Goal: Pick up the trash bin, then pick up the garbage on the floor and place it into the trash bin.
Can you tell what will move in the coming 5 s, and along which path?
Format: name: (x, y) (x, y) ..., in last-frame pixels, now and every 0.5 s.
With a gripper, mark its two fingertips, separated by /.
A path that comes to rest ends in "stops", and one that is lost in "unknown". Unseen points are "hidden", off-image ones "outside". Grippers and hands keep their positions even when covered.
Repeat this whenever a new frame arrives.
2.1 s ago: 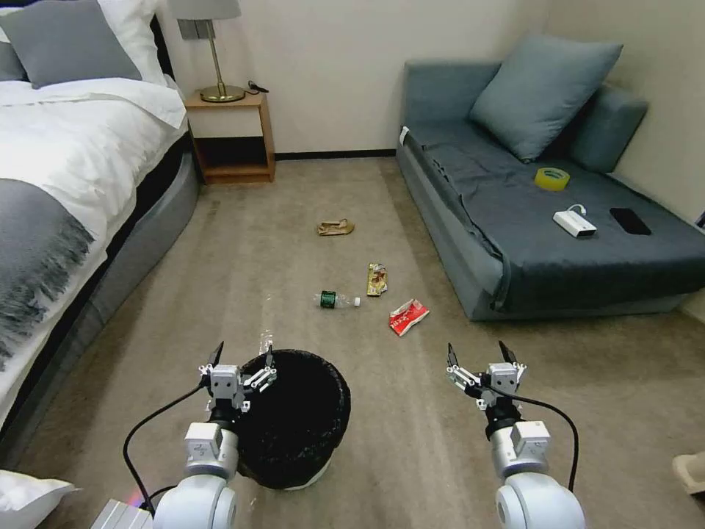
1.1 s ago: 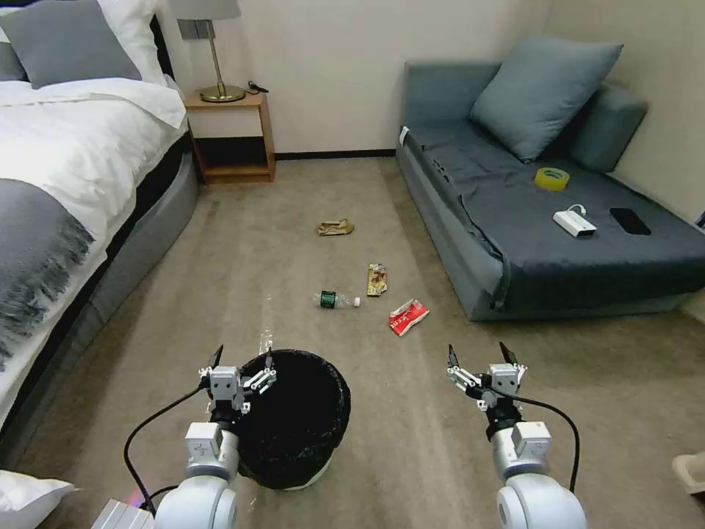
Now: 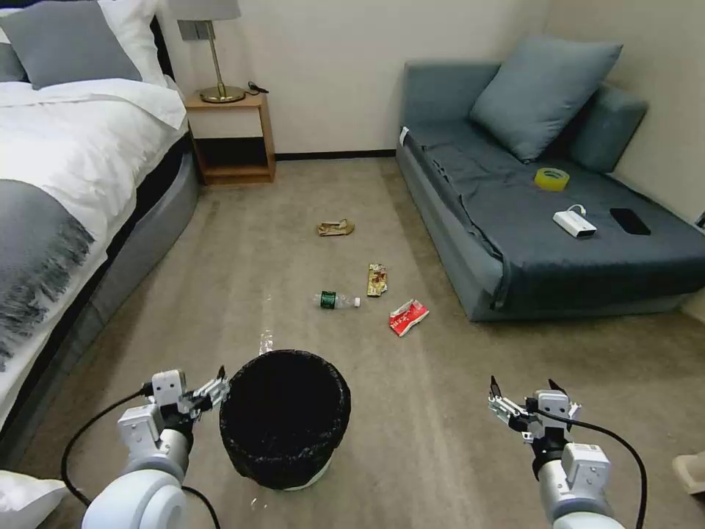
black-lined trash bin: (285, 419) (285, 419) (285, 419) (287, 418) (289, 411) (279, 390) (256, 373) (242, 364) (236, 364) (233, 363) (229, 361)
red and white wrapper: (409, 317) (409, 317) (409, 317) (409, 317) (409, 317) (409, 317) (409, 317) (409, 319) (409, 321) (410, 331) (414, 350)
plastic bottle with green label: (336, 300) (336, 300) (336, 300) (336, 300) (336, 300) (336, 300) (336, 300) (336, 301) (335, 304) (335, 314) (335, 330)
yellow snack wrapper: (377, 280) (377, 280) (377, 280) (377, 280) (377, 280) (377, 280) (377, 280) (377, 281) (377, 283) (378, 291) (379, 305)
robot's left gripper: (173, 381)/(225, 370) (182, 395)/(231, 384) (210, 405)/(242, 398) (228, 402)/(233, 401) (231, 393)/(234, 393) (225, 371)/(228, 370) (196, 355)/(199, 354) (182, 350)/(185, 349) (173, 350)/(176, 349) (171, 349)/(174, 348) (165, 349)/(169, 348)
robot's right gripper: (552, 385)/(494, 381) (553, 385)/(495, 380) (555, 386)/(497, 381) (557, 384)/(499, 379) (556, 382)/(498, 377) (536, 372)/(479, 371) (511, 372)/(457, 375) (501, 372)/(447, 378) (496, 373)/(443, 379) stops

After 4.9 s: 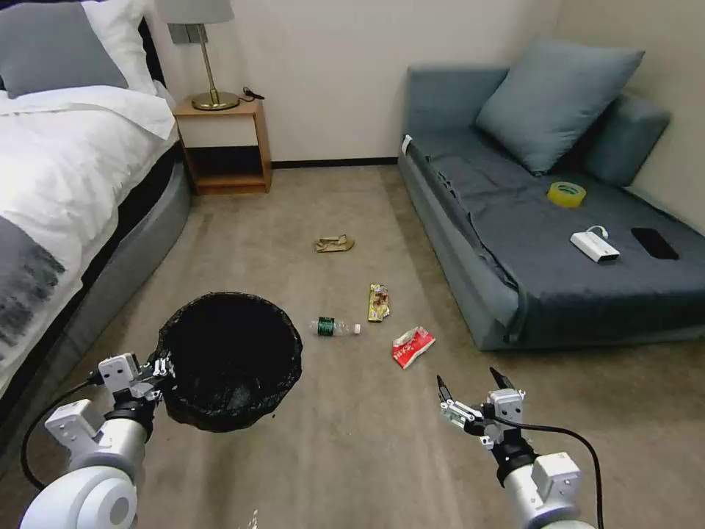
black-lined trash bin: (229, 361) (225, 359) (225, 360) (228, 358) (228, 357) (230, 360) (227, 360) (228, 358) (237, 364) (249, 374) (260, 383)
red and white wrapper: (413, 347) (416, 370) (422, 408) (425, 428) (426, 436) (426, 436) (426, 436) (424, 436) (400, 401) (371, 359) (342, 316)
plastic bottle with green label: (335, 327) (334, 348) (333, 382) (332, 400) (332, 407) stops
yellow snack wrapper: (379, 303) (380, 321) (382, 348) (384, 362) (384, 368) stops
robot's left gripper: (166, 349)/(169, 348) (162, 347)/(165, 346) (161, 348)/(164, 347) (162, 348)/(165, 347) (170, 343)/(173, 342) (169, 347)/(172, 346) (167, 345)/(170, 344) (169, 344)/(172, 343) (166, 346)/(169, 345) (173, 358)/(175, 357) (196, 368)/(199, 367)
robot's right gripper: (493, 373)/(440, 380) (491, 372)/(439, 380) (489, 372)/(437, 380) (477, 370)/(427, 376) (445, 386)/(404, 383) (425, 432)/(387, 418) (437, 433)/(402, 418) (429, 428)/(412, 421) (417, 418)/(417, 418) (414, 385)/(414, 385) (351, 308)/(351, 308)

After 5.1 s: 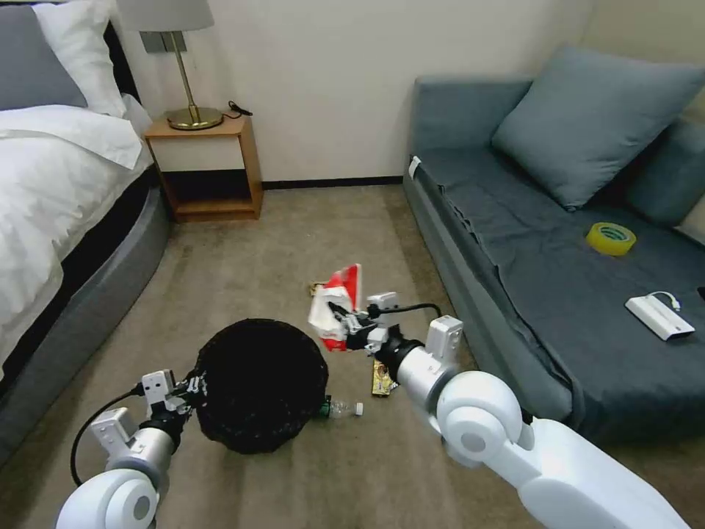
black-lined trash bin: (262, 385) (270, 384) (269, 386) (260, 382) (215, 379) (160, 378) (134, 376) (121, 375) (119, 375) (130, 375) (167, 376)
red and white wrapper: (336, 308) (274, 392) (253, 392) (259, 386) (216, 397) (158, 396) (135, 393) (122, 392) (123, 391) (133, 391) (172, 391)
plastic bottle with green label: (332, 407) (332, 407) hidden hidden hidden (332, 407) (332, 407) (332, 407) (332, 408) (332, 403) (316, 337)
robot's left gripper: (201, 368)/(204, 367) (212, 366)/(215, 365) (210, 366)/(212, 365) (202, 366)/(205, 365) (160, 368)/(162, 367) (84, 369)/(88, 368) (60, 370)/(63, 368) (45, 370)/(49, 368) (42, 370)/(46, 368) (52, 370)/(56, 369) (102, 369)/(105, 367)
robot's right gripper: (337, 306)/(337, 306) (269, 394)/(268, 394) (247, 388)/(247, 388) (255, 375)/(245, 382) (279, 347)/(249, 371) (338, 355)/(316, 391) (325, 380)/(312, 416) (337, 390)/(324, 425) (339, 395)/(328, 420) (336, 403)/(331, 412) (323, 342)/(317, 349)

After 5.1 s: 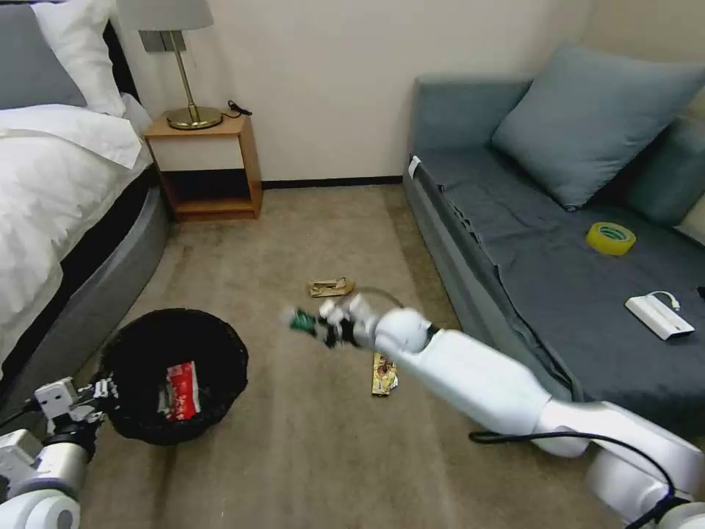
black-lined trash bin: (173, 376) (211, 372) (227, 369) (237, 370) (233, 371) (225, 365) (225, 362) stops
red and white wrapper: (178, 391) (215, 386) (227, 389) (238, 391) (234, 392) (226, 385) stops
plastic bottle with green label: (313, 326) (212, 306) (200, 360) (219, 373) (232, 378) (234, 373) (235, 369) stops
yellow snack wrapper: (384, 368) hidden (384, 368) (384, 368) (384, 368) (384, 368) (384, 368) (384, 368) (384, 368) (385, 370) (385, 382)
robot's left gripper: (107, 368)/(110, 367) (149, 357)/(151, 356) (167, 357)/(170, 356) (174, 353)/(177, 353) (180, 359)/(182, 358) (160, 353)/(163, 352) (166, 349)/(169, 348) (164, 348)/(167, 347) (162, 349)/(165, 348) stops
robot's right gripper: (318, 329)/(312, 336) (228, 292)/(217, 300) (206, 376)/(195, 386) (234, 377)/(218, 392) (282, 335)/(244, 365) (400, 255)/(354, 277) (457, 299)/(406, 314) (465, 314)/(411, 324) (463, 318)/(410, 328) stops

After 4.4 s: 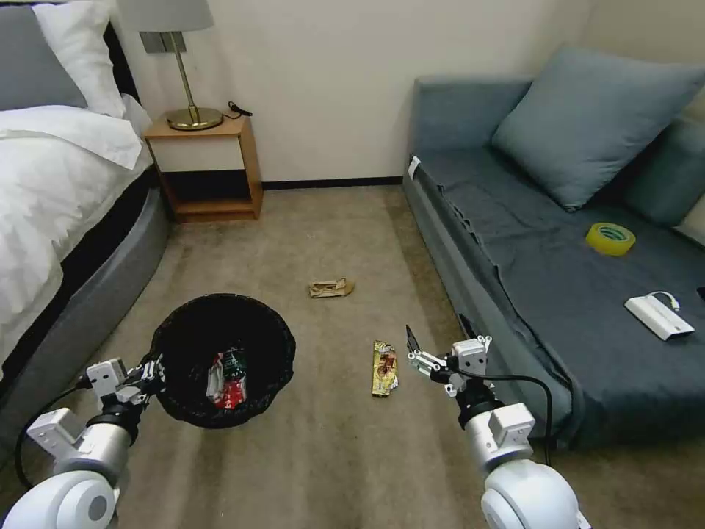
black-lined trash bin: (222, 360) (221, 360) (220, 359) (219, 358) (217, 356) (215, 355) (213, 353) (211, 355) stops
red and white wrapper: (226, 381) (225, 381) (224, 380) (224, 379) (221, 377) (219, 375) (217, 374) (214, 376) (212, 377) stops
plastic bottle with green label: (233, 368) (233, 367) (232, 367) (231, 366) (229, 364) (228, 362) (226, 359) (224, 361) (222, 363) stops
yellow snack wrapper: (384, 368) (385, 381) (386, 393) (387, 406) (388, 410) (389, 414) stops
robot's left gripper: (160, 350)/(163, 349) (158, 349)/(161, 348) (157, 348)/(160, 347) (157, 348)/(160, 347) (158, 340)/(161, 340) (159, 340)/(161, 339) (149, 340)/(152, 340) (149, 342)/(152, 341) stops
robot's right gripper: (462, 319)/(409, 330) (461, 320)/(408, 331) (459, 322)/(406, 334) (446, 327)/(396, 339) (432, 345)/(390, 361) (423, 386)/(388, 395) (416, 399)/(383, 397) (410, 413)/(378, 412) (409, 416)/(377, 417) (404, 417)/(372, 419) (398, 418)/(366, 422)

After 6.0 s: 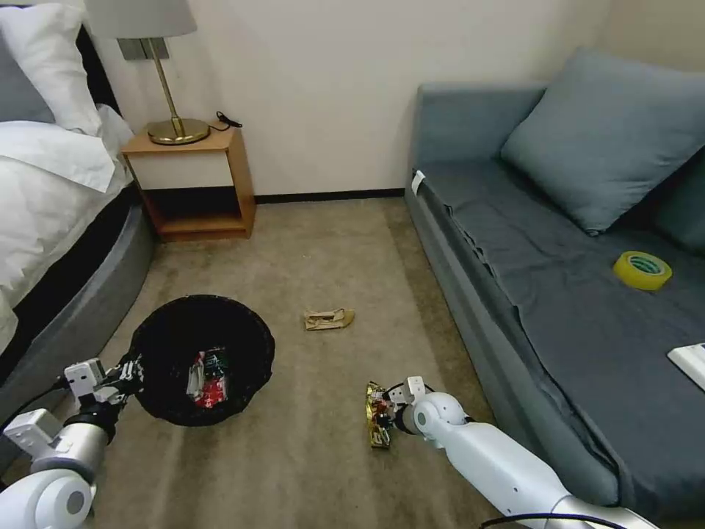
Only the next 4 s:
black-lined trash bin: (202, 360) (206, 359) (220, 364) (229, 362) (234, 361) (232, 360) (230, 358) (225, 355) (222, 353)
red and white wrapper: (206, 380) (210, 380) (224, 385) (234, 384) (239, 382) (235, 380) (231, 377) (227, 374) (223, 372)
plastic bottle with green label: (216, 367) (219, 367) (232, 371) (242, 369) (247, 368) (246, 367) (243, 365) (239, 362) (236, 360)
yellow snack wrapper: (379, 414) (387, 400) (360, 283) (271, 314) (217, 340) (219, 360) (217, 371) (212, 368) (209, 366)
robot's left gripper: (140, 349)/(142, 349) (144, 349)/(147, 348) (159, 352)/(162, 351) (173, 348)/(175, 347) (175, 348)/(178, 347) (175, 346)/(178, 346) (169, 346)/(171, 346) (160, 343)/(162, 342) (160, 340)/(162, 339)
robot's right gripper: (379, 424)/(379, 424) (389, 405)/(389, 405) (364, 295)/(364, 295) (263, 311)/(263, 312) (230, 358)/(230, 358) (264, 351)/(247, 371) (341, 282)/(301, 316) (417, 302)/(367, 322) (458, 331)/(403, 343)

